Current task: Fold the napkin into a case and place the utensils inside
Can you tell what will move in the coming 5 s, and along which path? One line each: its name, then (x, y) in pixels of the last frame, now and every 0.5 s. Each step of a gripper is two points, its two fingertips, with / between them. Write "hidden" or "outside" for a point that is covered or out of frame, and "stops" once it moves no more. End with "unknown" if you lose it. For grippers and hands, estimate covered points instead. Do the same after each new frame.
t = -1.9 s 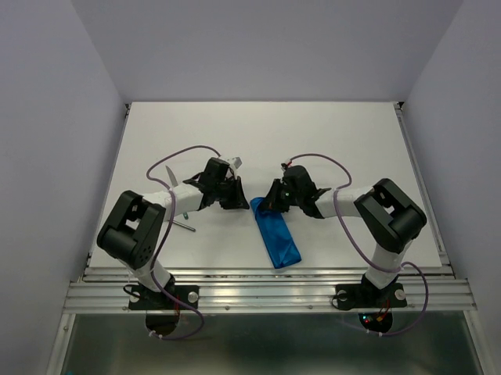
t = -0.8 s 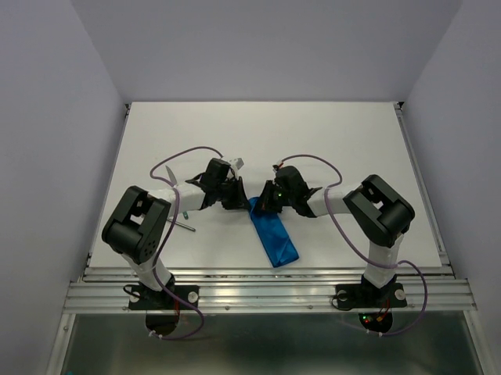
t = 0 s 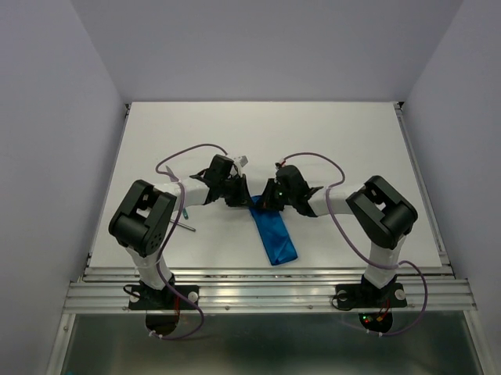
robot's left gripper: (254, 206)/(254, 206) (254, 208)/(254, 208) (254, 209)/(254, 209) (254, 198)/(254, 198) (254, 199)/(254, 199) (254, 201)/(254, 201) (251, 186)/(251, 186) (243, 197)/(243, 197) (248, 203)/(248, 203) (250, 202)/(250, 202) (252, 201)/(252, 201)
robot's right gripper: (254, 206)/(254, 206) (258, 193)/(258, 193) (258, 207)/(258, 207) (260, 204)/(260, 204) (256, 202)/(256, 202) (254, 201)/(254, 201) (254, 200)/(254, 200) (254, 200)/(254, 200) (254, 200)/(254, 200) (252, 200)/(252, 200) (263, 197)/(263, 197)

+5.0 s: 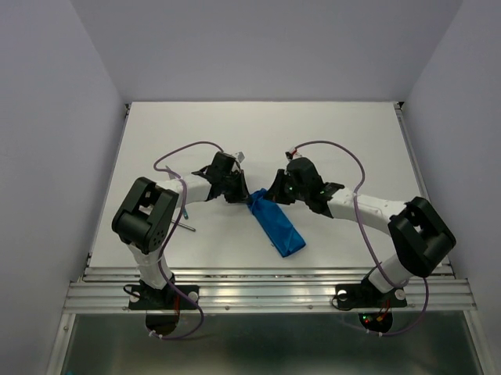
blue folded napkin: (276, 223) (276, 223) (276, 223) (276, 223) (276, 223) (277, 223) (278, 223) (270, 223) (253, 222) (235, 220) (226, 214)
robot's left gripper: (252, 201)/(252, 201) (253, 201)/(253, 201) (256, 198)/(256, 198) (260, 198)/(260, 198) (256, 185)/(257, 185) (233, 173)/(234, 173) (225, 181)/(226, 181) (224, 183)/(225, 183) (209, 176)/(210, 176) (195, 174)/(196, 174) (193, 174)/(194, 174)
robot's right gripper: (264, 197)/(264, 197) (272, 217)/(272, 217) (272, 216)/(272, 216) (273, 216)/(273, 216) (277, 207)/(280, 207) (263, 223)/(273, 219) (262, 230)/(272, 225) (266, 226)/(266, 226) (257, 227)/(257, 227) (233, 220)/(233, 220) (224, 208)/(224, 208)

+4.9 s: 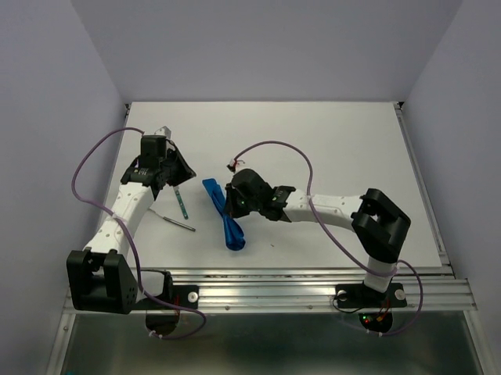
blue folded napkin: (224, 215) (235, 210) (243, 208) (249, 207) (254, 205) (255, 204) (255, 204) (257, 204) stops
robot's left gripper: (193, 174)/(194, 174) (193, 174)/(195, 174) (196, 175)/(197, 174) (198, 176)/(199, 175) (203, 182)/(204, 181) (233, 189)/(233, 189) (240, 183)/(240, 183) (244, 183)/(244, 183) (244, 184)/(244, 184) (243, 182)/(243, 182) (242, 178)/(242, 178)
robot's right gripper: (224, 209)/(224, 209) (235, 205)/(235, 205) (243, 203)/(243, 203) (248, 204)/(251, 205) (257, 203)/(268, 205) (272, 198)/(277, 199) (267, 214)/(267, 214) (275, 222)/(275, 222) (262, 218)/(262, 218) (270, 228)/(270, 228) (271, 221)/(272, 221)

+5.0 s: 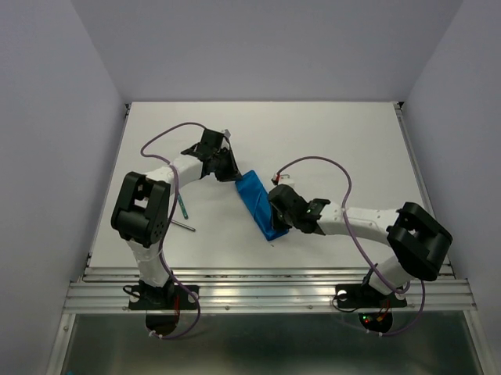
blue folded napkin: (261, 205) (262, 206) (263, 207) (263, 207) (264, 206) (264, 205) (264, 203) (266, 202) (268, 200) stops
robot's left gripper: (242, 178)/(242, 178) (245, 183)/(245, 183) (240, 184)/(240, 184) (248, 180)/(248, 180) (247, 180)/(247, 180) (244, 169)/(244, 169) (232, 170)/(232, 170) (220, 173)/(220, 173) (184, 180)/(186, 179) (173, 206)/(181, 201) (182, 196)/(183, 196)
robot's right gripper: (271, 221)/(272, 221) (281, 219)/(283, 219) (279, 211)/(280, 211) (282, 220)/(284, 220) (286, 222)/(288, 221) (286, 218)/(289, 217) (289, 213)/(292, 213) (284, 218)/(286, 218) (292, 215)/(296, 215) (285, 204)/(301, 204) (286, 204)/(302, 203)

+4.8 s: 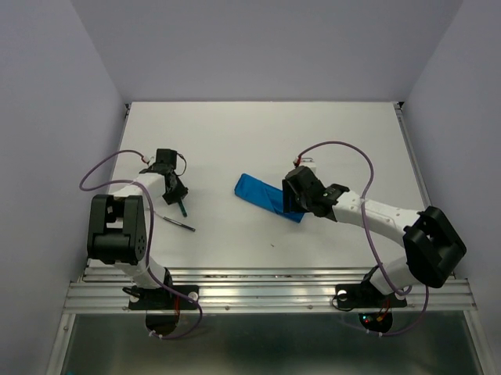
green-handled knife: (176, 191) (192, 188) (204, 186) (210, 182) (216, 178) (243, 182) (274, 200) (297, 226) (301, 230) stops
robot's left gripper: (177, 200)/(183, 197) (188, 195)/(188, 195) (207, 194)/(207, 194) (213, 191)/(213, 191) (213, 188)/(213, 188) (240, 196)/(240, 196) (277, 212)/(277, 212) (289, 234)/(289, 234) (292, 237)/(292, 237) (289, 228)/(296, 239) (289, 207)/(300, 220)
robot's right gripper: (286, 204)/(301, 203) (287, 204)/(304, 203) (295, 196)/(311, 196) (294, 195)/(311, 195) (296, 193)/(312, 195) (332, 178)/(348, 185) (347, 176)/(362, 186) (352, 176)/(367, 187) stops

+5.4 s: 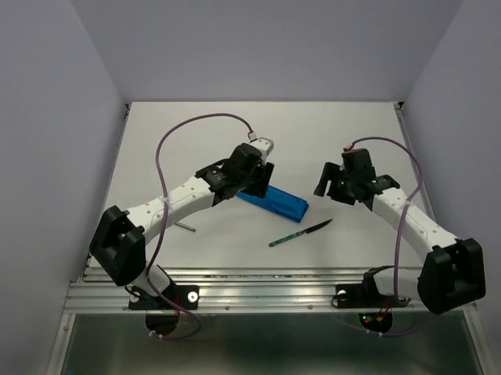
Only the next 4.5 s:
blue folded napkin: (271, 198) (271, 198) (269, 192) (268, 185) (268, 184) (268, 184) (268, 184) (268, 183) (267, 179) (267, 178)
robot's left gripper: (253, 183)/(268, 189) (227, 189)/(242, 189) (224, 188)/(239, 188) (212, 183)/(227, 181) (201, 177)/(216, 174) (226, 192)/(238, 190) (243, 203)/(254, 201) (239, 194)/(249, 192) (233, 181)/(244, 178) (219, 171)/(230, 167)
robot's right gripper: (317, 191)/(335, 197) (297, 210)/(305, 210) (299, 201)/(303, 201) (301, 181)/(315, 181) (299, 220)/(313, 216) (291, 234)/(303, 225) (292, 236)/(303, 221) (289, 238)/(297, 223) (289, 240)/(292, 232) (287, 235)/(288, 233)

